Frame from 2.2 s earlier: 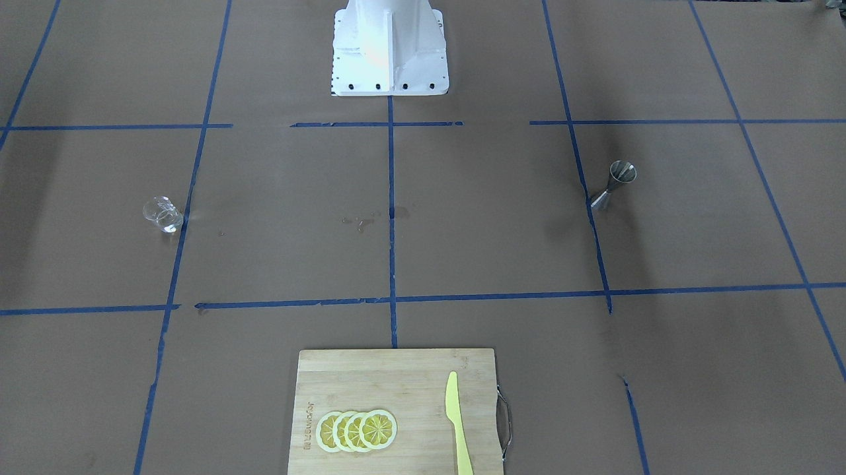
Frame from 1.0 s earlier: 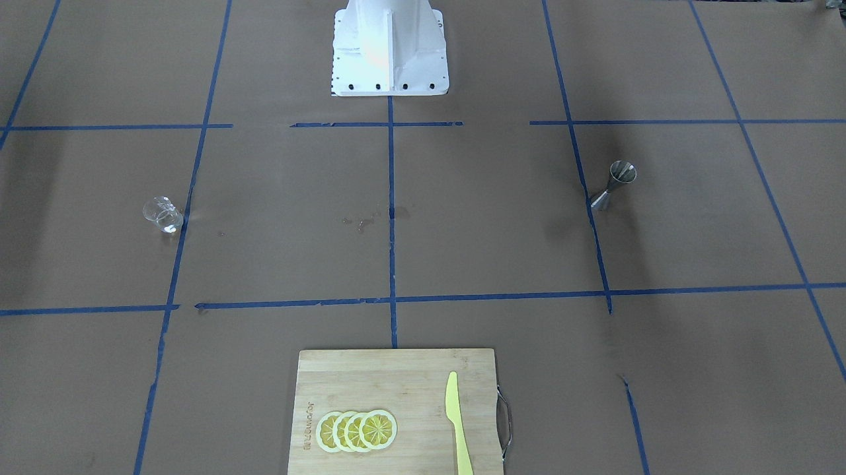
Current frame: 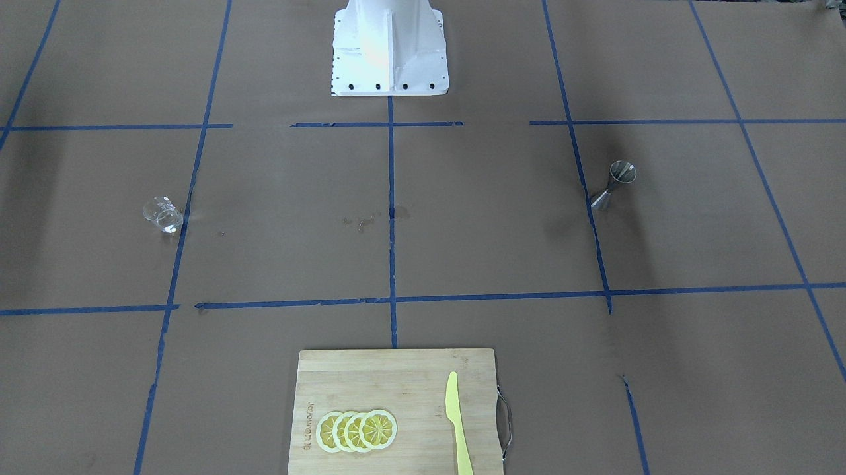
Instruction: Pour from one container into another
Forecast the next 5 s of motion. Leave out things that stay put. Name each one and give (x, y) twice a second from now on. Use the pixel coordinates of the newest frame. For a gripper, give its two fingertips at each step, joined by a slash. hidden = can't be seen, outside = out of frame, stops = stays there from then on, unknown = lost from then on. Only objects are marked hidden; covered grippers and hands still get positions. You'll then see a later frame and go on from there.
robot's left gripper: outside outside/(832, 182) (769, 181)/(714, 160) (682, 174)/(634, 164) (698, 174)/(651, 174) (678, 175)/(631, 176) (658, 179)/(612, 181) (649, 184)/(604, 185) (642, 191)/(598, 192) (639, 194)/(597, 194) (635, 196)/(593, 196)

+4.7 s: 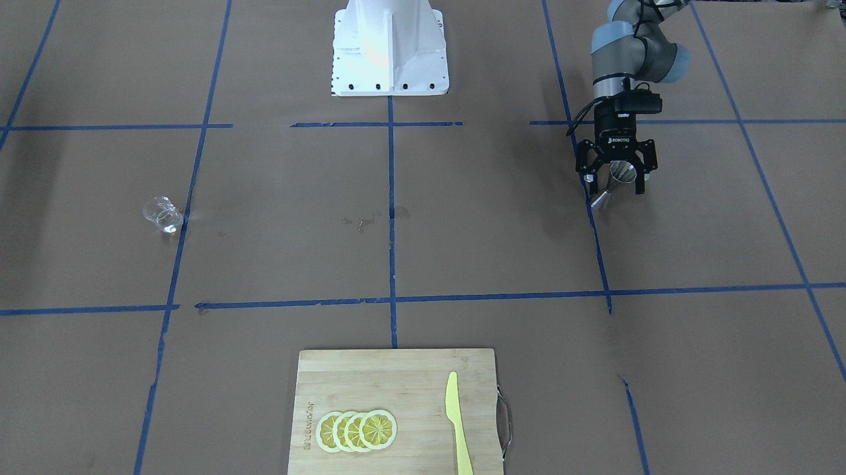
steel jigger: (613, 185) (615, 183) (617, 182) (617, 179) (603, 171) (535, 167) (467, 164) (424, 161) (394, 160) (370, 158) (380, 159)
robot's left gripper: (638, 195)/(595, 196) (632, 197)/(594, 197) (619, 200)/(605, 201) (620, 199)/(610, 199) (606, 189)/(595, 187) (534, 177)/(523, 174) (460, 178)/(450, 171) (390, 197)/(384, 188) (359, 185)/(355, 173) (368, 180)/(364, 168) (375, 185)/(371, 173)

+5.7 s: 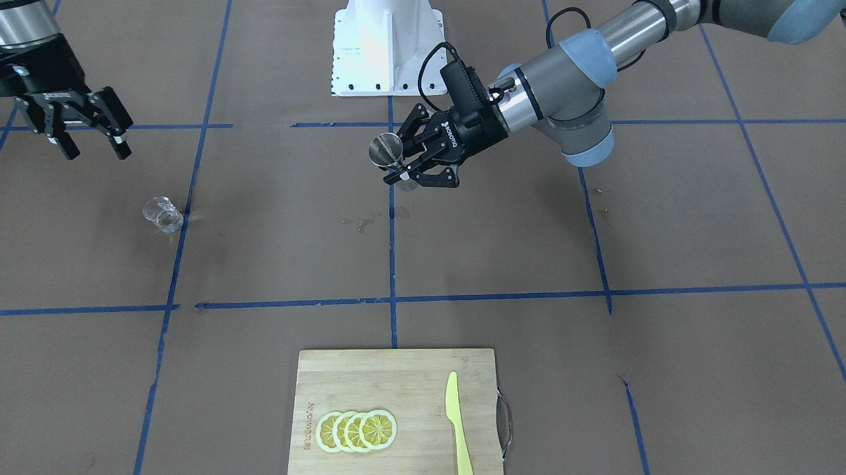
robot's right gripper: (126, 158)/(78, 158) (168, 172)/(119, 171) (171, 189)/(122, 189) (182, 200)/(134, 200) (190, 208)/(142, 207) (191, 212)/(144, 211) (186, 216)/(137, 214) (183, 219)/(135, 217) (187, 223)/(141, 221) (177, 228)/(148, 226) (173, 228)/(147, 227)

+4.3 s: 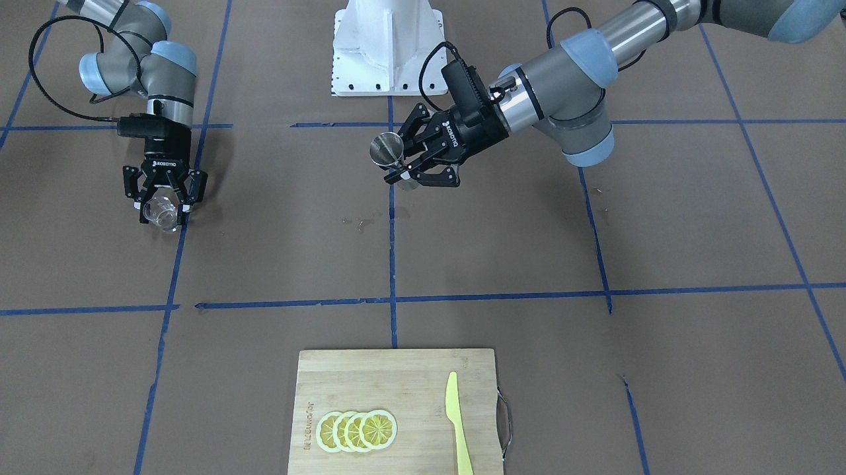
clear glass cup: (163, 215) (160, 213) (158, 212) (164, 208) (178, 202) (191, 196) (211, 189) (233, 183) (255, 177) (278, 171) (302, 164)
robot's left gripper: (387, 180)/(382, 168) (387, 180)/(383, 168) (387, 179)/(383, 168) (388, 179)/(384, 167) (390, 179)/(386, 167) (391, 180)/(386, 168) (396, 182)/(392, 170) (404, 183)/(400, 172) (400, 186)/(396, 176) stops
robot's right gripper: (184, 225)/(142, 223) (175, 228)/(149, 227) (171, 228)/(145, 227) (167, 222)/(140, 221) (169, 209)/(141, 211) (204, 206)/(173, 209) (244, 221)/(211, 225) (255, 204)/(221, 209) (266, 191)/(231, 195) (308, 183)/(274, 187) (326, 175)/(293, 179)

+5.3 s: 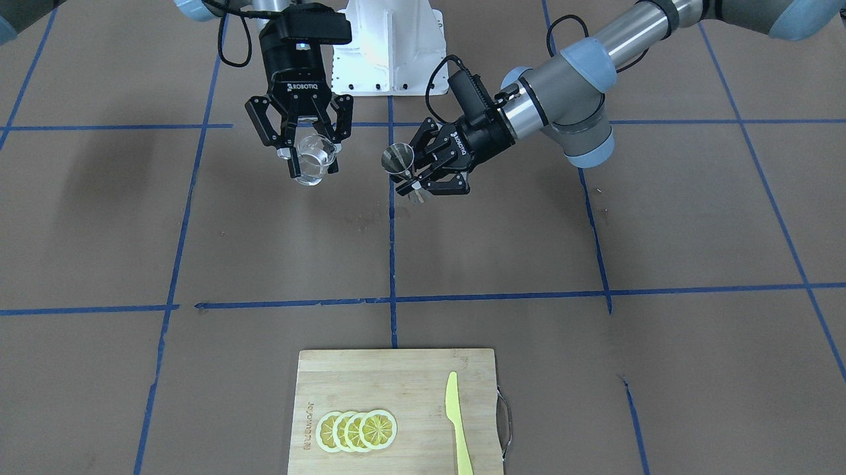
clear glass cup: (313, 161) (324, 160) (334, 160) (343, 159) (343, 158) (344, 156) (344, 154) (344, 152) (344, 148) (345, 144) (347, 140)
robot's right gripper: (335, 172)/(302, 176) (342, 169)/(311, 172) (354, 171)/(324, 172) (355, 176)/(326, 176) (355, 175)/(326, 173) (357, 173)/(329, 172) (358, 171)/(331, 169) (356, 167)/(331, 163) (358, 165)/(333, 161) (360, 160)/(337, 153) (361, 153)/(341, 144)

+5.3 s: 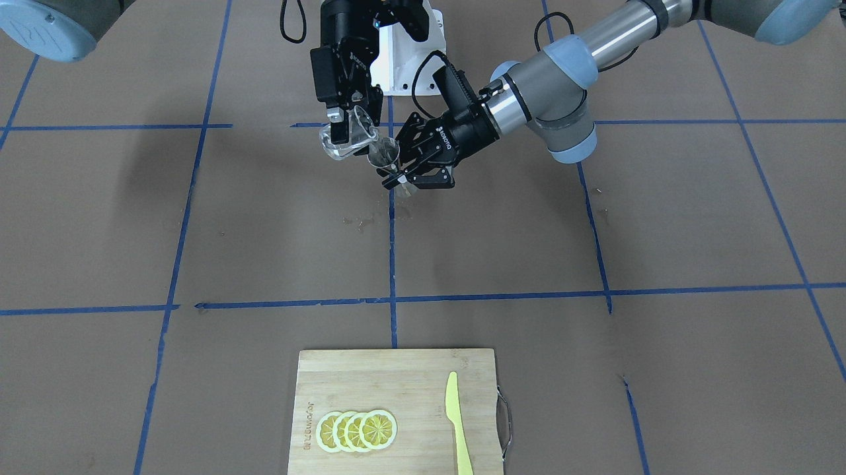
clear glass cup: (348, 137) (348, 137) (348, 137) (348, 138) (348, 138) (349, 135) (353, 129) (362, 120) (361, 106) (329, 115) (286, 132)
robot's right gripper: (360, 153)/(342, 143) (360, 154)/(342, 144) (359, 154)/(341, 144) (358, 154)/(341, 144) (359, 156)/(342, 144) (359, 155)/(344, 144) (368, 145)/(347, 135) (380, 133)/(352, 127) (381, 115)/(348, 113) (351, 123)/(314, 125) (304, 148)/(266, 151)

